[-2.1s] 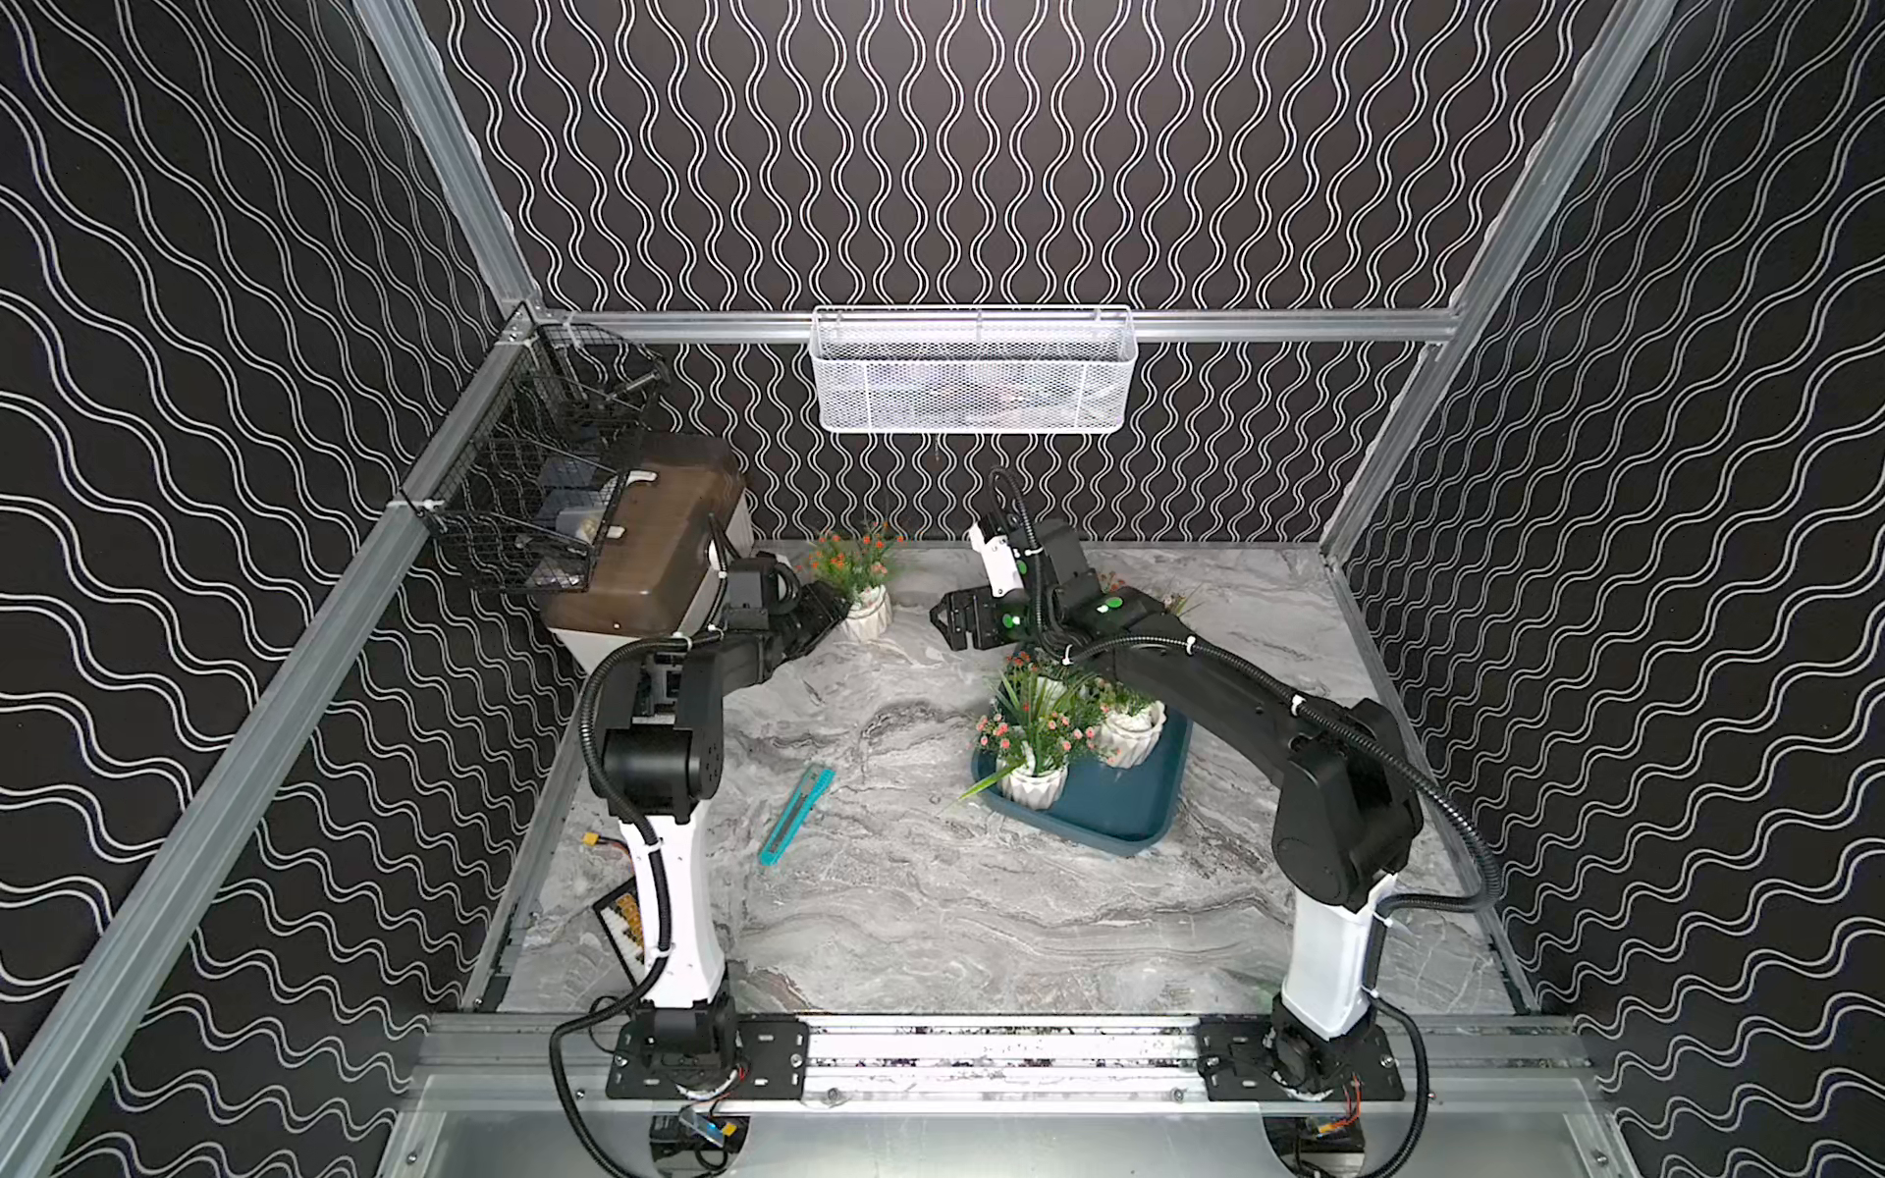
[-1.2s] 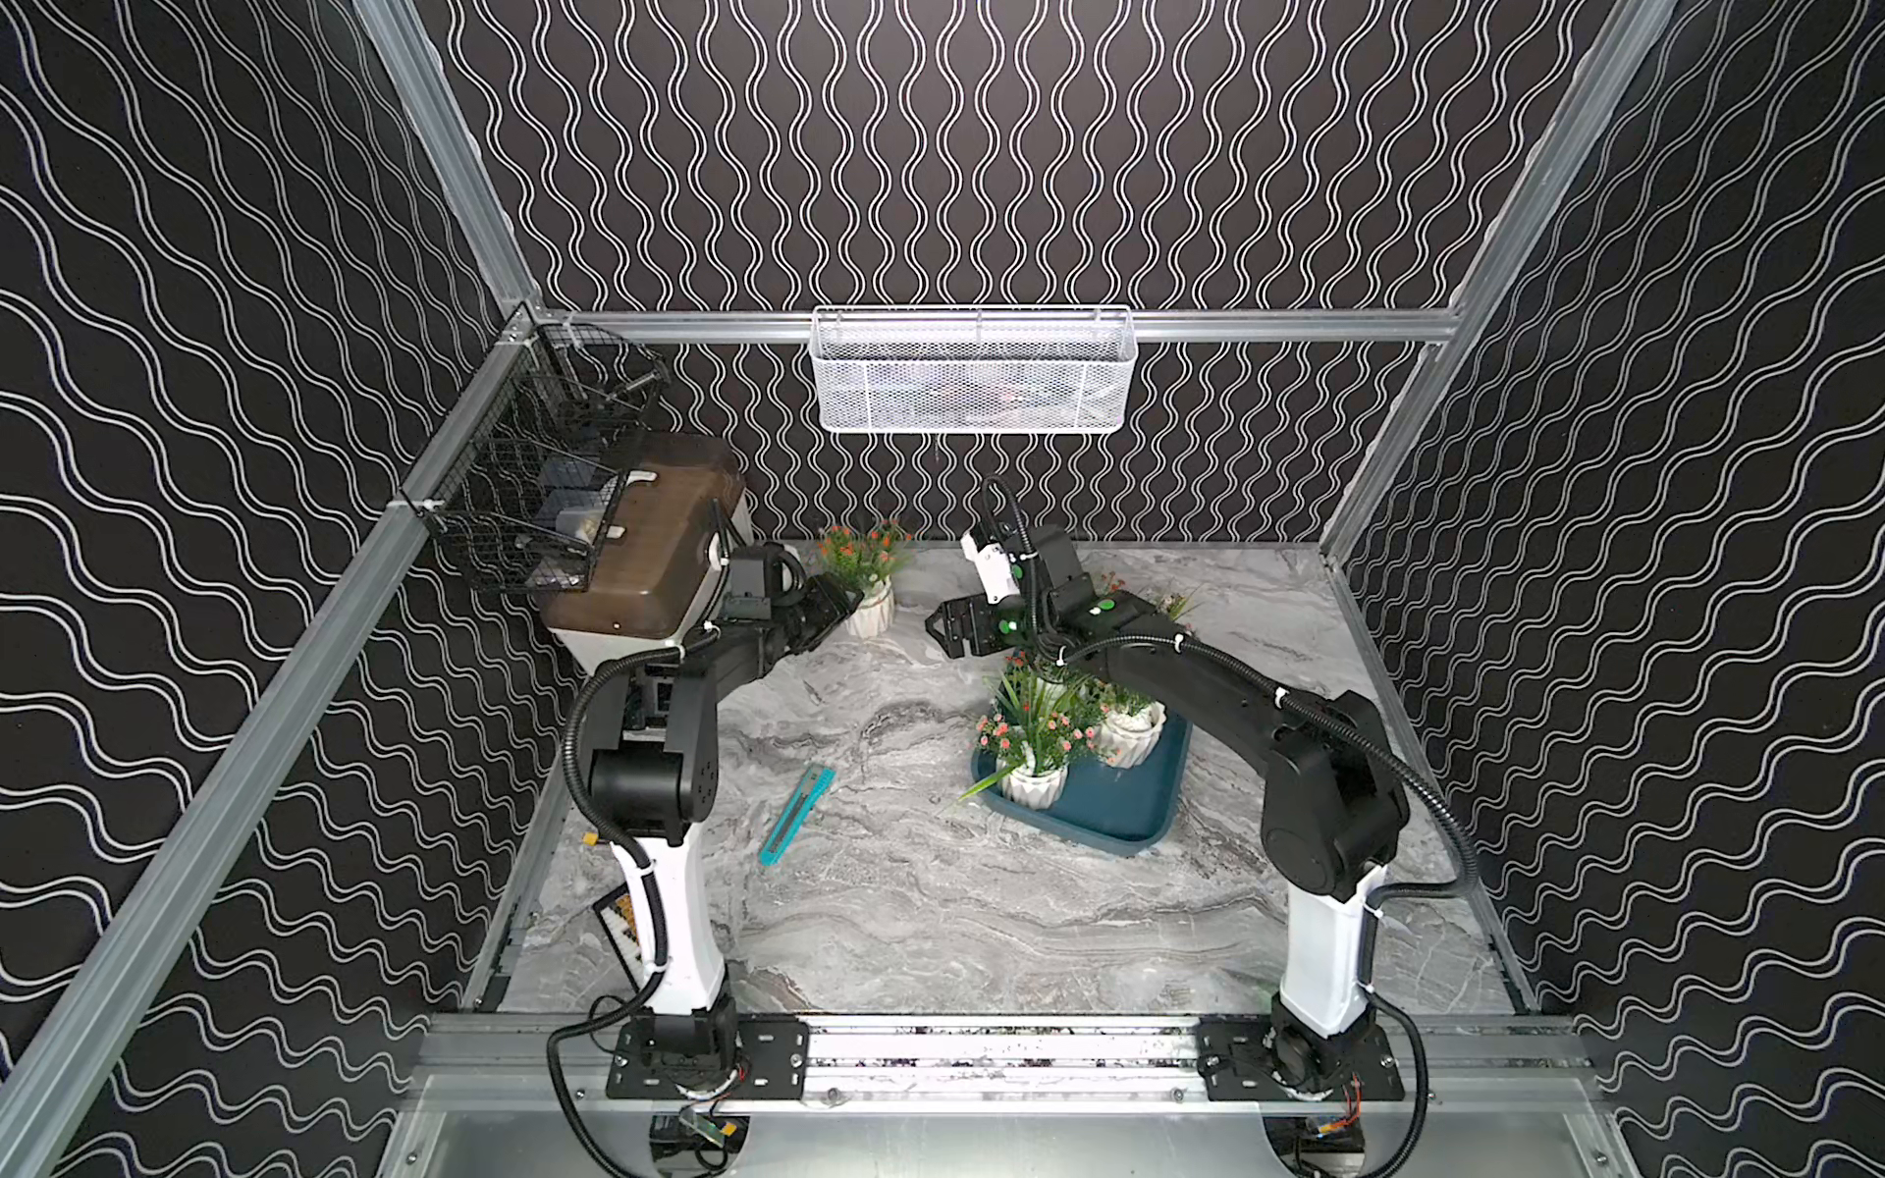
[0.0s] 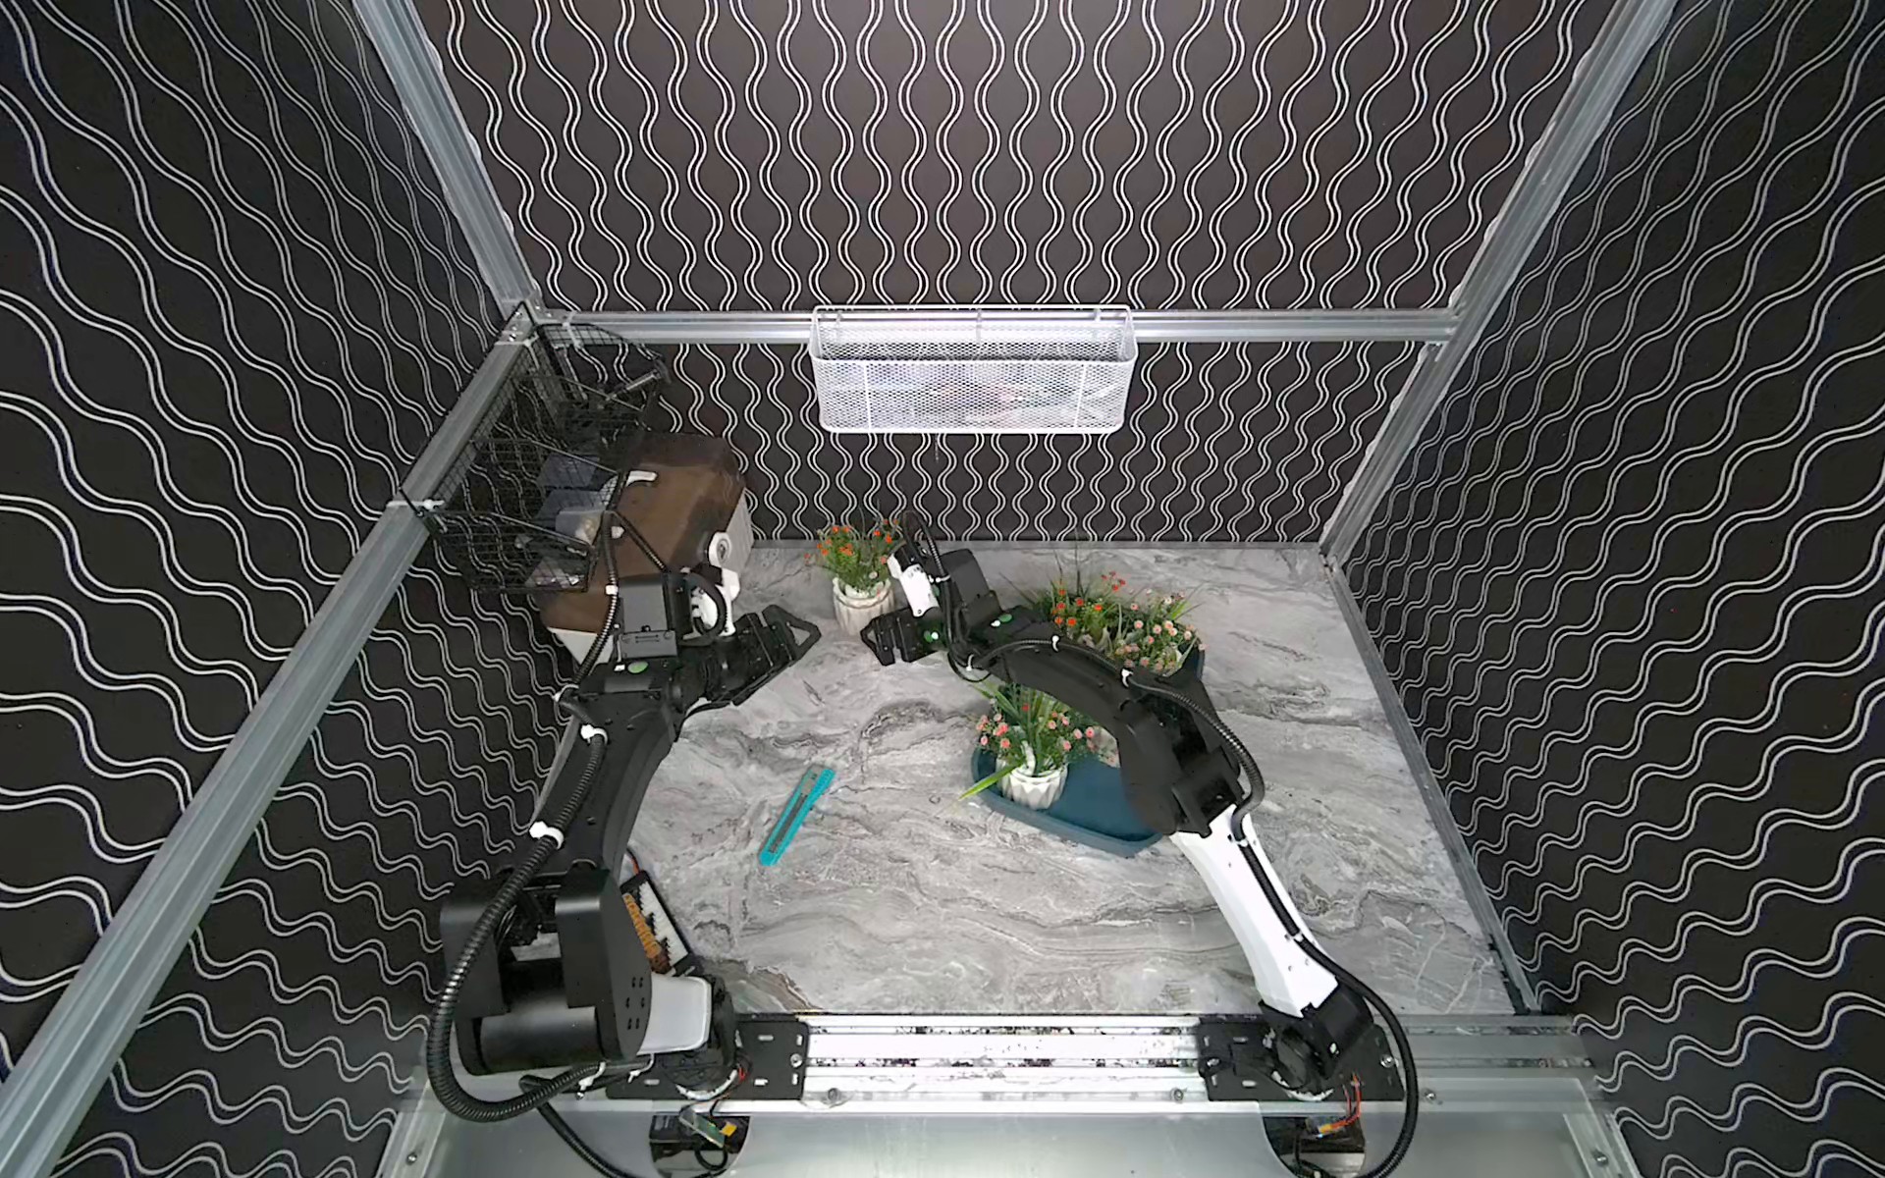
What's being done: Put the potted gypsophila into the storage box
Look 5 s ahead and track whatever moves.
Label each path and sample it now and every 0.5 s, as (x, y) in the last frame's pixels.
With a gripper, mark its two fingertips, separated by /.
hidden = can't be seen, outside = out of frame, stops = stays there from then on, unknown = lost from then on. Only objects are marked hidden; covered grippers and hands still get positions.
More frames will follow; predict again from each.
white potted plant with orange flowers: (857, 577) (857, 577) (857, 577) (857, 578) (858, 583) (860, 591) (862, 599) (866, 605) (874, 604) (887, 592) (911, 570)
robot's right gripper: (861, 635)/(913, 615) (852, 628)/(902, 606) (845, 611)/(896, 588) (839, 603)/(889, 578) (836, 605)/(882, 576) (838, 605)/(878, 577) (850, 620)/(890, 592) (853, 622)/(894, 591) (863, 634)/(905, 604) (869, 619)/(912, 588) (888, 591)/(935, 556)

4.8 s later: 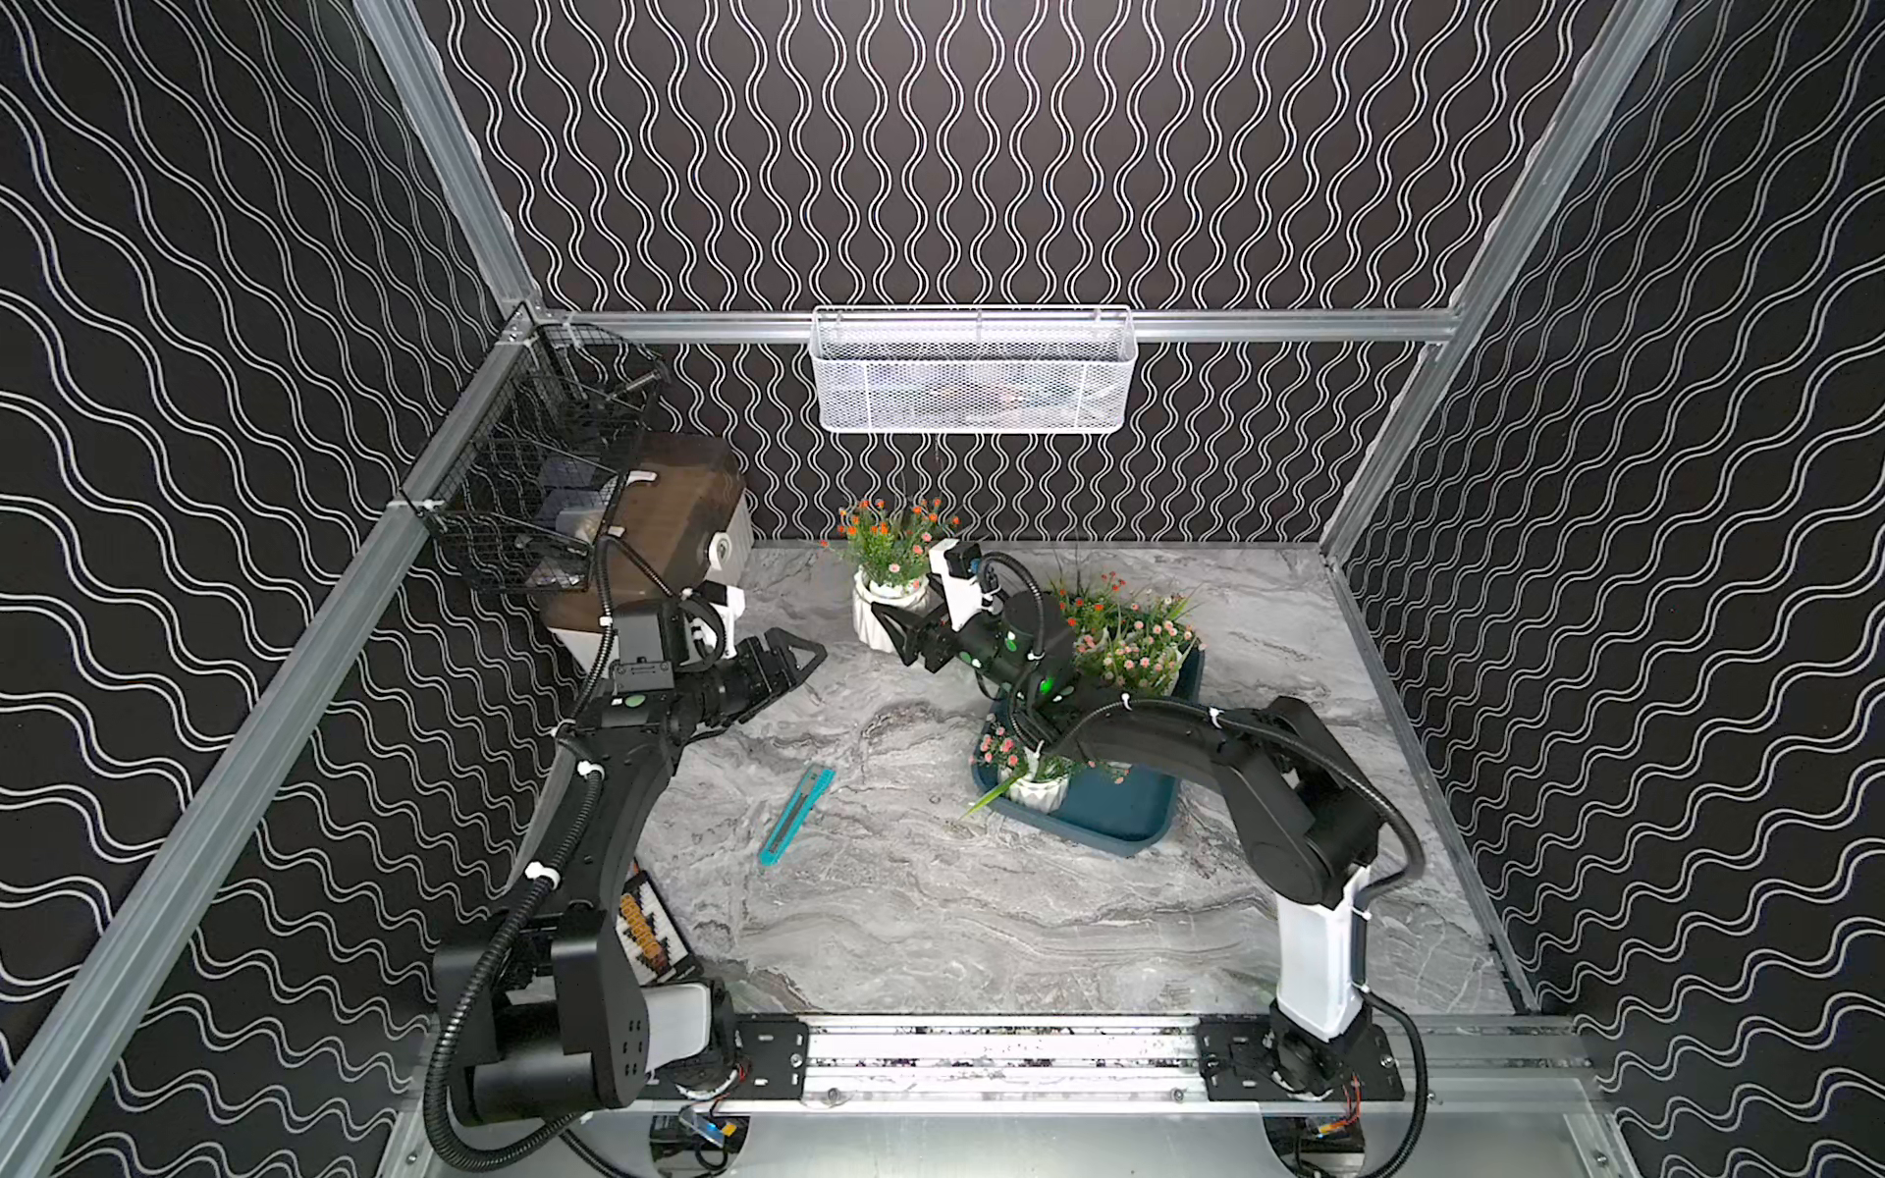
white potted plant with orange flowers: (892, 574) (948, 562) (1034, 580) (1104, 630) (1140, 680) (1161, 711) (1151, 726) (1133, 735) (1124, 741) (1122, 752) (1125, 761)
robot's left gripper: (788, 676)/(824, 651) (795, 672)/(829, 648) (852, 673)/(884, 658) (872, 681)/(904, 669) stops
robot's right gripper: (874, 604)/(919, 571) (928, 595)/(979, 560) (1007, 616)/(1065, 581) (1076, 665)/(1138, 635) (1110, 708)/(1176, 684) (1134, 738)/(1203, 723) (1126, 758)/(1192, 744) (1111, 762)/(1173, 749) (1094, 759)/(1154, 744) (1089, 772)/(1152, 756) (1095, 761)/(1167, 750)

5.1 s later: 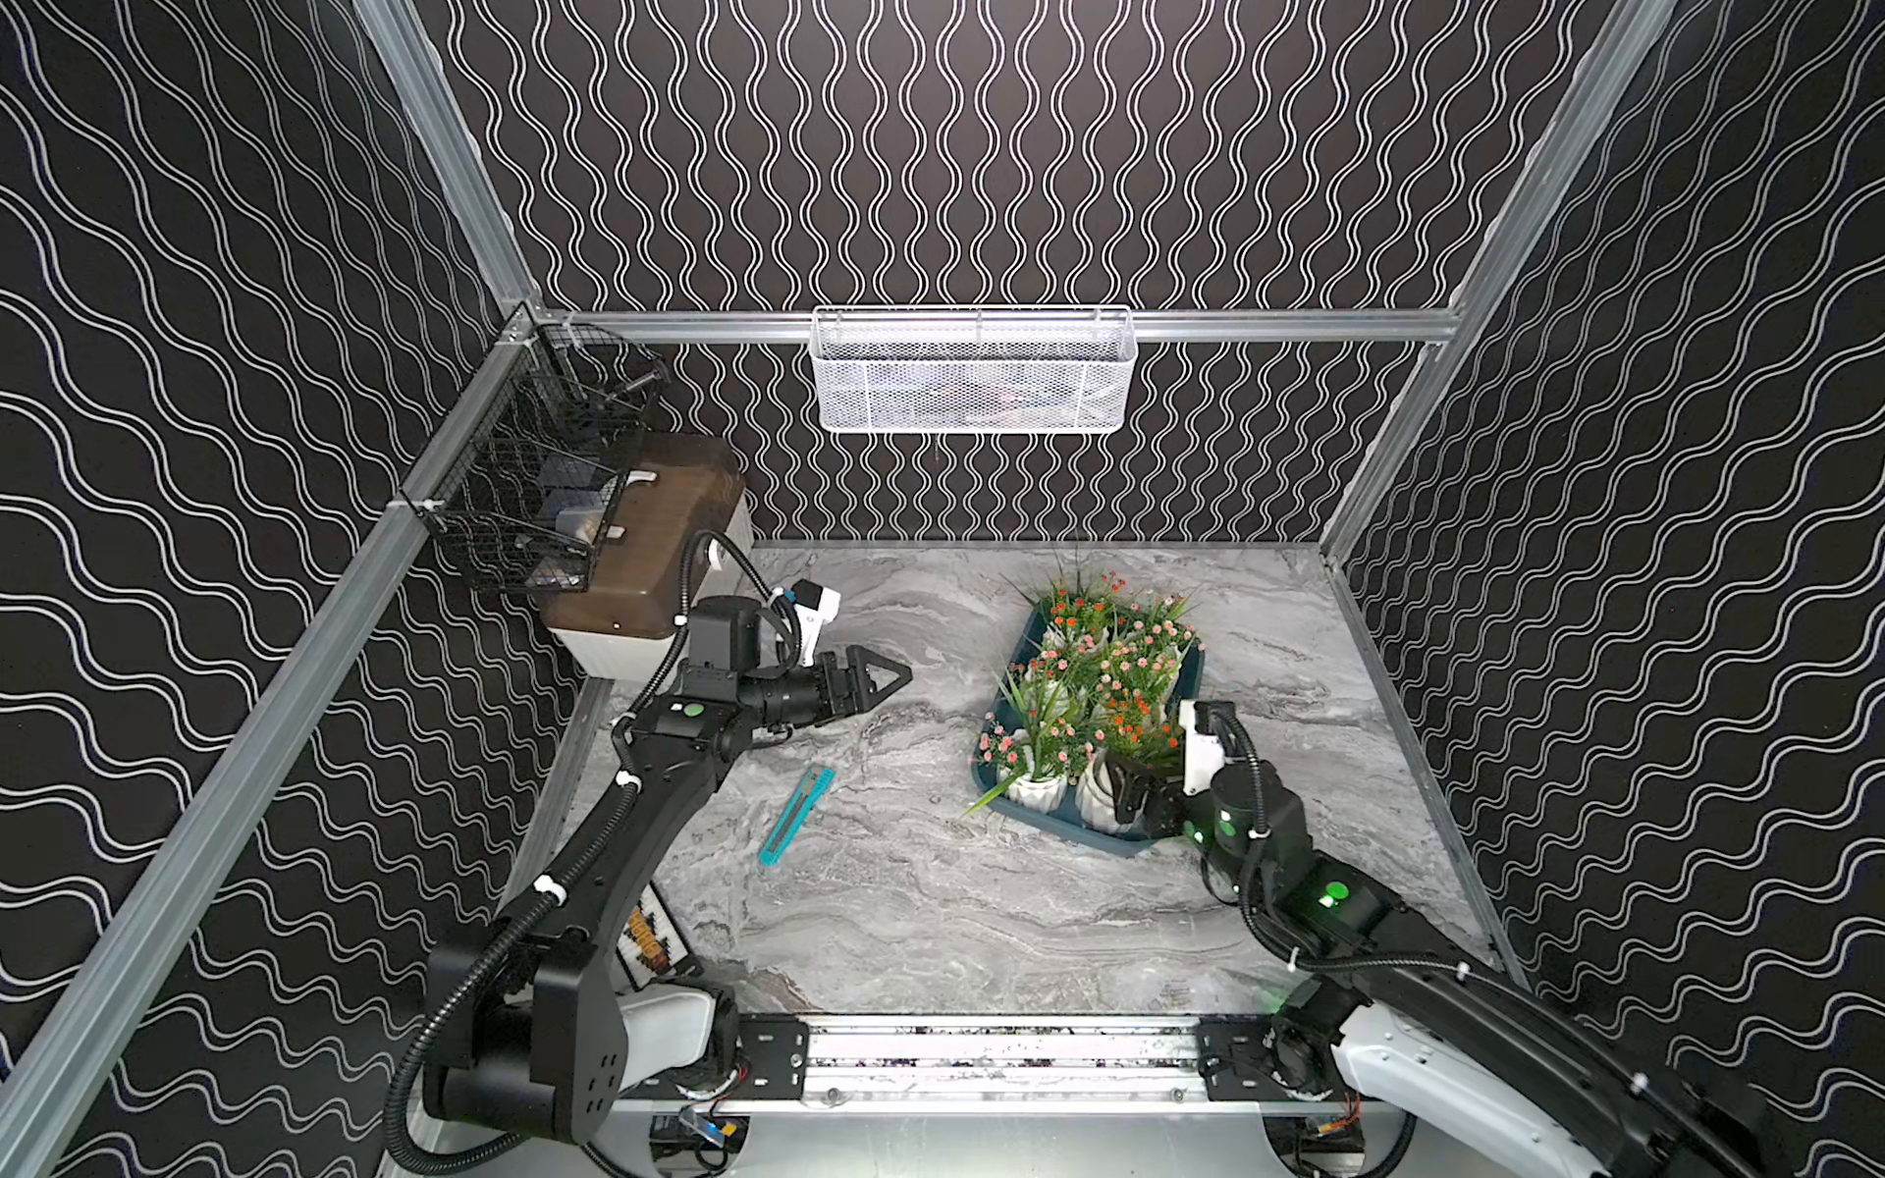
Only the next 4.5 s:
robot's left gripper: (876, 686)/(910, 674) (869, 698)/(906, 685) (853, 704)/(892, 688) (793, 672)/(850, 660) (747, 700)/(820, 702) stops
robot's right gripper: (1109, 757)/(1182, 750) (1136, 728)/(1213, 725) (1149, 644)/(1223, 649) (1237, 657)/(1305, 683) (1232, 692)/(1302, 715) (1216, 703)/(1288, 719) stops

